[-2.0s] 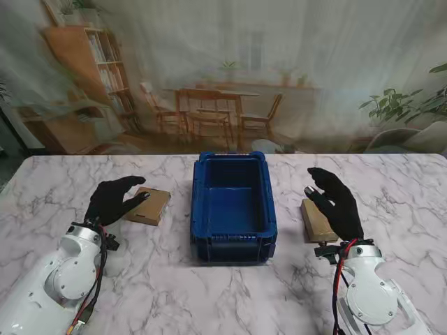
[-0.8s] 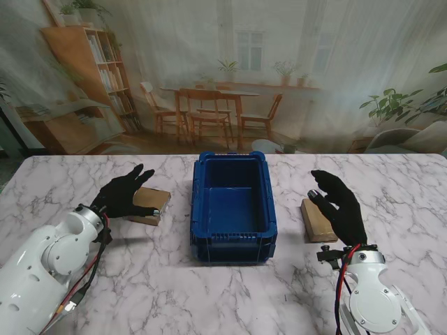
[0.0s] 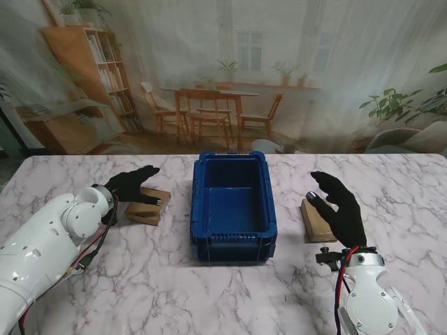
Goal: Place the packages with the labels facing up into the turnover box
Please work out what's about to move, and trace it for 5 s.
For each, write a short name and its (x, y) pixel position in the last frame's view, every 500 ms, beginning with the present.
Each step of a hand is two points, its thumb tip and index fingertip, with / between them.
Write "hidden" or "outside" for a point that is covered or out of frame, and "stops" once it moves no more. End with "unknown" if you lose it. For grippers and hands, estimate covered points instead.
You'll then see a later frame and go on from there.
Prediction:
cardboard package with white label: (147, 206) (147, 206) (147, 206) (147, 206) (148, 206) (148, 206) (149, 207) (145, 206) (146, 188) (158, 160) (196, 141)
left hand: (161, 202)/(159, 169) (152, 213)/(156, 179) (156, 211)/(156, 179) (166, 210)/(165, 178) (169, 211)/(169, 181) (170, 213)/(170, 186) (169, 214)/(172, 189) (166, 211)/(167, 188) (166, 194)/(166, 171) (181, 164)/(181, 139) (222, 145)/(220, 117)
right hand: (307, 195)/(311, 174) (302, 200)/(310, 174) (300, 201)/(309, 174) (300, 199)/(308, 173) (299, 198)/(307, 173) (299, 197)/(307, 172) (300, 196)/(307, 172) (300, 195)/(307, 172) (300, 195)/(307, 172) (296, 197)/(303, 173) (285, 197)/(292, 169)

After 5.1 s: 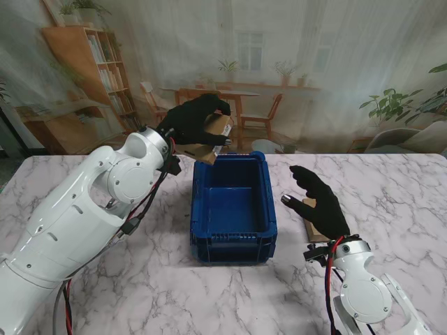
cardboard package with white label: (203, 138) (235, 130) (244, 134) (254, 144) (259, 149) (262, 154) (263, 156) (257, 157) (256, 156) (257, 156) (252, 159)
left hand: (230, 142)/(228, 113) (265, 132)/(260, 102) (273, 135)/(269, 106) (283, 146)/(282, 117) (287, 150)/(286, 122) (287, 155)/(288, 127) (278, 150)/(281, 119) (257, 146)/(255, 116) (253, 147)/(247, 123) (260, 147)/(252, 132) (259, 148)/(251, 130)
right hand: (282, 198)/(290, 167) (263, 186)/(277, 150) (261, 179)/(277, 149) (253, 170)/(276, 151) (249, 163)/(279, 150) (253, 164)/(280, 152) (256, 166)/(281, 152) (254, 170)/(275, 149) (255, 170)/(274, 147) (257, 170)/(275, 146) (252, 172)/(269, 148)

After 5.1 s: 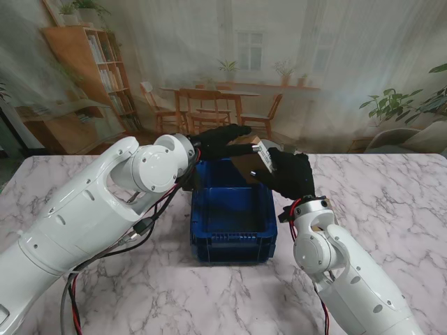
cardboard package with white label: (251, 160) (247, 160) (244, 162) (244, 163) stops
left hand: (258, 148)/(251, 129) (263, 151)/(256, 132) (262, 149)/(254, 136) (263, 151)/(255, 137) (259, 141)/(252, 128) (262, 150)/(256, 135) (258, 152)/(255, 140) (252, 160)/(254, 142) (249, 160)/(253, 140) (245, 161)/(251, 140) (238, 168)/(245, 142)
right hand: (251, 172)/(268, 149) (247, 174)/(264, 149) (244, 177)/(263, 151) (243, 179)/(262, 153) (242, 177)/(257, 151) (242, 176)/(259, 150) (242, 177)/(258, 151) (244, 177)/(259, 151) (245, 178)/(260, 150) (248, 180)/(263, 151) (262, 189)/(273, 154)

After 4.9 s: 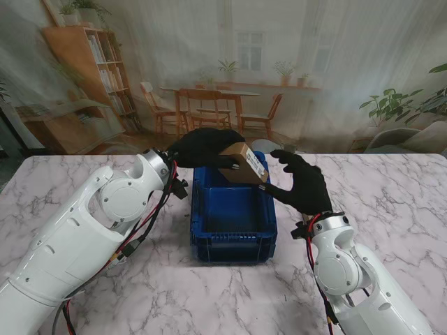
cardboard package with white label: (241, 164) (244, 168) (246, 175) (249, 176) (252, 174) (253, 174) (253, 174) (257, 170) (259, 168) (263, 165) (259, 166)
left hand: (238, 167)/(245, 141) (238, 172)/(247, 147) (242, 180)/(251, 155) (246, 182)/(255, 157) (249, 180)/(257, 154) (250, 179)/(258, 153) (251, 180)/(258, 153) (246, 170)/(253, 147) (239, 158)/(244, 141) (239, 150)/(240, 141) (250, 149)/(247, 141)
right hand: (260, 186)/(271, 153) (272, 200)/(281, 160) (270, 199)/(273, 163) (263, 198)/(267, 162) (258, 192)/(265, 164) (258, 190)/(266, 163) (256, 190)/(266, 163) (261, 186)/(272, 161) (265, 184)/(276, 159) (268, 181)/(276, 157) (264, 179)/(270, 156)

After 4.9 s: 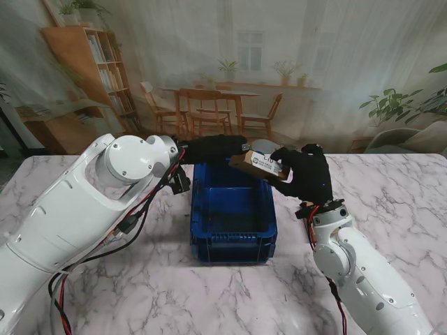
cardboard package with white label: (259, 165) (257, 167) (254, 170) (250, 172) (249, 173) stops
left hand: (249, 147)/(246, 140) (255, 158)/(253, 147) (256, 153)/(251, 145) (259, 159)/(254, 151) (258, 161)/(252, 153) (255, 169)/(255, 153) (251, 178)/(260, 160) (253, 174)/(258, 154) (257, 168)/(256, 152) (256, 179)/(261, 161) (254, 182)/(262, 156)
right hand: (265, 179)/(270, 156) (263, 179)/(269, 157) (261, 181)/(265, 159) (256, 183)/(261, 161) (255, 184)/(261, 161) (255, 183)/(260, 161) (253, 186)/(258, 163) stops

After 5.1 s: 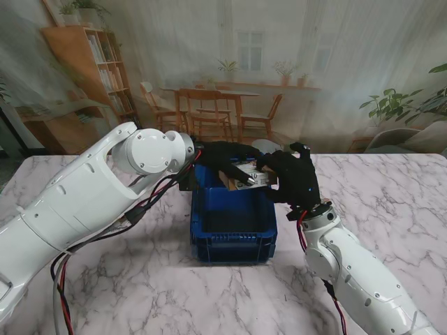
cardboard package with white label: (247, 175) (247, 175) (247, 174) (246, 174) (243, 177) (242, 181) (240, 183) (237, 188) (233, 201) stops
left hand: (254, 182)/(262, 156) (253, 183)/(262, 155) (252, 184)/(261, 154) (249, 186)/(259, 157) (245, 191)/(256, 163) (243, 196)/(255, 169) (240, 197)/(256, 170) (238, 196)/(258, 164) (238, 192)/(256, 155) (226, 172)/(240, 135) (207, 157)/(212, 131)
right hand: (254, 190)/(258, 166) (251, 193)/(257, 161) (247, 196)/(256, 155) (263, 195)/(272, 153) (283, 194)/(297, 153) (288, 197)/(304, 157) (286, 196)/(303, 156) (286, 196)/(303, 156) (287, 196)/(303, 156) (289, 194)/(306, 154) (293, 194)/(311, 156)

